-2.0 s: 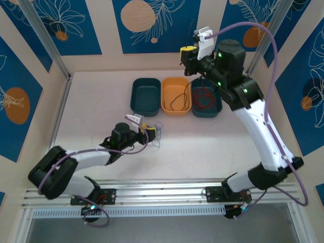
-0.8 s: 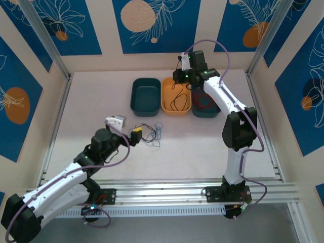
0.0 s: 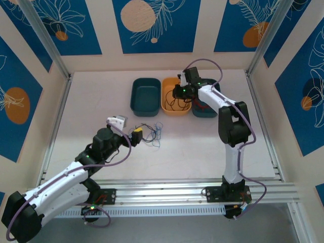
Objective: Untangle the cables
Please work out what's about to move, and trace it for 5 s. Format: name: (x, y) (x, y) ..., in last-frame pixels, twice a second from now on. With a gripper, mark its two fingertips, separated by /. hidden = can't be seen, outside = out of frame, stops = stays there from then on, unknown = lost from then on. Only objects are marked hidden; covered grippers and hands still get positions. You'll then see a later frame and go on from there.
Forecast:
black cable: (147, 133) (147, 133) (147, 133) (147, 133) (147, 133) (147, 133) (148, 129) (146, 127) (145, 129) (144, 130) (139, 128)
blue cable: (156, 132) (156, 132) (156, 132) (156, 132) (156, 132) (156, 132) (156, 127) (151, 125) (151, 127) (153, 127) (155, 127)
robot's left gripper: (123, 123)/(140, 129) (123, 123)/(140, 129) (123, 121)/(140, 128) (117, 121)/(136, 123) (125, 122)/(139, 123) (134, 123)/(144, 125) (140, 127)/(141, 128) (138, 124)/(138, 124) (135, 127)/(135, 127) (133, 127)/(133, 127) (119, 125)/(119, 125)
robot's right gripper: (174, 95)/(174, 95) (173, 96)/(176, 96) (174, 84)/(182, 84) (167, 90)/(176, 89) (158, 115)/(174, 115) (161, 117)/(178, 118) (165, 115)/(183, 117) (157, 122)/(173, 124) (146, 126)/(162, 127) (149, 130)/(165, 131) (167, 132)/(182, 134)

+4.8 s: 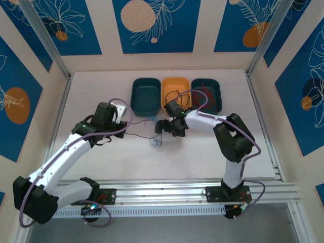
black cable: (144, 130) (132, 126) (121, 123) (126, 122) (135, 121) (141, 121) (147, 121) (152, 122) (152, 111) (152, 102) (153, 102)
blue cable: (156, 127) (152, 127) (147, 128) (147, 129) (147, 131) (148, 131) (149, 130) (150, 130) (152, 129) stops
blue cable: (156, 139) (144, 137) (132, 135) (133, 134) (137, 134) (140, 133) (141, 131) (143, 130) (145, 127) (147, 125) (148, 125)
robot's left gripper: (124, 126)/(124, 126) (112, 124)/(113, 124) (104, 118)/(104, 118) (114, 112)/(114, 112) (126, 111)/(126, 111) (128, 109)/(128, 109) (116, 98)/(132, 111) (95, 99)/(117, 105) (119, 130)/(131, 132) (133, 125)/(140, 125) (141, 122)/(143, 122)
robot's right gripper: (160, 132)/(176, 133) (171, 135)/(186, 137) (173, 135)/(187, 136) (155, 123)/(165, 117) (144, 118)/(149, 110) (141, 123)/(143, 120) (144, 121)/(144, 121) (151, 115)/(152, 115) (155, 106)/(155, 106) (154, 103)/(155, 103) (154, 102)/(154, 102)

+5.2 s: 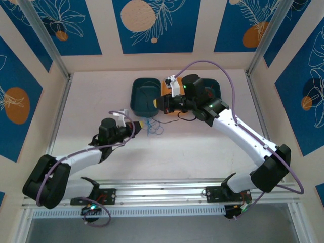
black cable: (153, 102) (172, 92) (174, 88) (174, 90) (174, 94) (174, 97) stops
blue cable: (154, 128) (151, 128) (150, 128) (150, 128) (150, 128) (150, 128) (150, 128) (149, 128) (148, 129) stops
blue cable: (148, 125) (141, 128) (138, 130) (138, 130) (138, 130) (138, 130) (137, 130) (136, 130) (135, 130) stops
robot's left gripper: (142, 123)/(142, 123) (132, 128)/(132, 128) (130, 132)/(130, 132) (130, 132)/(130, 132) (130, 132)/(130, 132) (130, 132)/(130, 132) (129, 132)/(129, 132) (127, 128)/(127, 128) (127, 129)/(127, 129) (123, 131)/(123, 131) (123, 132)/(123, 132)
robot's right gripper: (155, 102)/(155, 102) (175, 91)/(175, 91) (175, 77)/(175, 77) (176, 79)/(176, 79) (179, 91)/(179, 91) (182, 100)/(182, 100) (179, 97)/(185, 99) (173, 99)/(184, 101) (155, 119)/(164, 119) (146, 123)/(153, 121) (143, 125)/(150, 122)

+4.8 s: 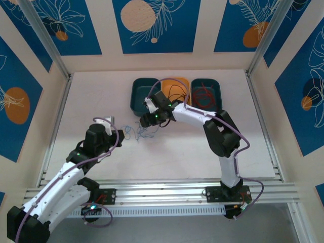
blue cable: (147, 130) (147, 130) (150, 130) (167, 127) (184, 125) (196, 125) (220, 126) (214, 110) (185, 109) (163, 100) (151, 90)
blue cable: (133, 132) (133, 132) (129, 131) (130, 132) (131, 132) (132, 133) (108, 150) (102, 147) (109, 141) (114, 138) (115, 137)
robot's left gripper: (123, 131)/(123, 131) (123, 132)/(123, 132) (114, 131)/(114, 131) (101, 135)/(102, 135) (88, 138)/(88, 138) (80, 138)/(80, 138) (74, 139)/(74, 139) (82, 131)/(82, 131) (98, 124)/(98, 124) (112, 123)/(112, 123) (113, 122)/(113, 122)
robot's right gripper: (143, 124)/(150, 121) (142, 127)/(149, 124) (153, 122)/(153, 122) (182, 116)/(182, 116) (209, 116)/(209, 116) (229, 120)/(229, 120) (245, 121)/(246, 121) (229, 111)/(229, 111) (197, 95)/(197, 95) (174, 87)/(174, 87) (160, 74)/(160, 74)

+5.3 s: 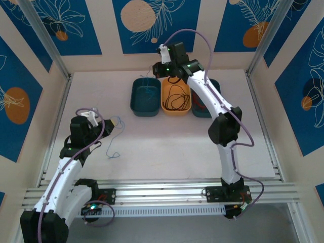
blue cable: (147, 85) (146, 95) (146, 99) stops
blue cable: (115, 137) (115, 137) (117, 134) (130, 125) (132, 115) (135, 114) (139, 112) (143, 112) (147, 113) (152, 114) (152, 114)
robot's left gripper: (113, 122)/(113, 122) (113, 122)/(113, 122) (116, 119)/(116, 119) (123, 111)/(123, 111) (124, 109)/(124, 109) (125, 110)/(125, 110) (122, 116)/(122, 116) (110, 118)/(113, 117) (111, 113)/(120, 113) (137, 109)/(142, 116) (145, 113)/(148, 121)
robot's right gripper: (154, 70)/(154, 70) (151, 85)/(156, 84) (149, 101)/(155, 99) (148, 117)/(153, 114) (136, 122)/(141, 119) (139, 116)/(139, 116) (149, 109)/(149, 109) (160, 103)/(160, 103) (160, 102)/(160, 102) (158, 104)/(158, 104) (157, 106)/(157, 105)

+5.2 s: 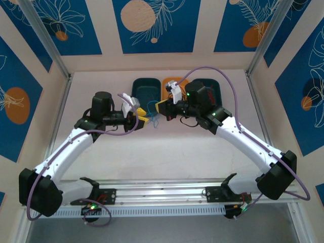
blue cable: (152, 114) (152, 114) (152, 114) (154, 110) (158, 104) (158, 102) (194, 104) (157, 88) (149, 86) (146, 94) (145, 99)
robot's left gripper: (146, 114)/(148, 120) (147, 114)/(149, 118) (148, 113)/(149, 115) (149, 115)/(149, 115) (136, 113)/(136, 113) (117, 111)/(117, 111) (109, 116)/(125, 120) (102, 117)/(121, 119) (99, 119)/(119, 121) stops
robot's right gripper: (157, 106)/(157, 106) (156, 106)/(156, 106) (156, 106)/(156, 106) (156, 104)/(157, 104) (181, 95)/(181, 95) (194, 94)/(194, 94) (186, 87)/(186, 87) (166, 68)/(166, 68) (154, 70)/(154, 70) (152, 84)/(152, 84) (150, 93)/(150, 93)

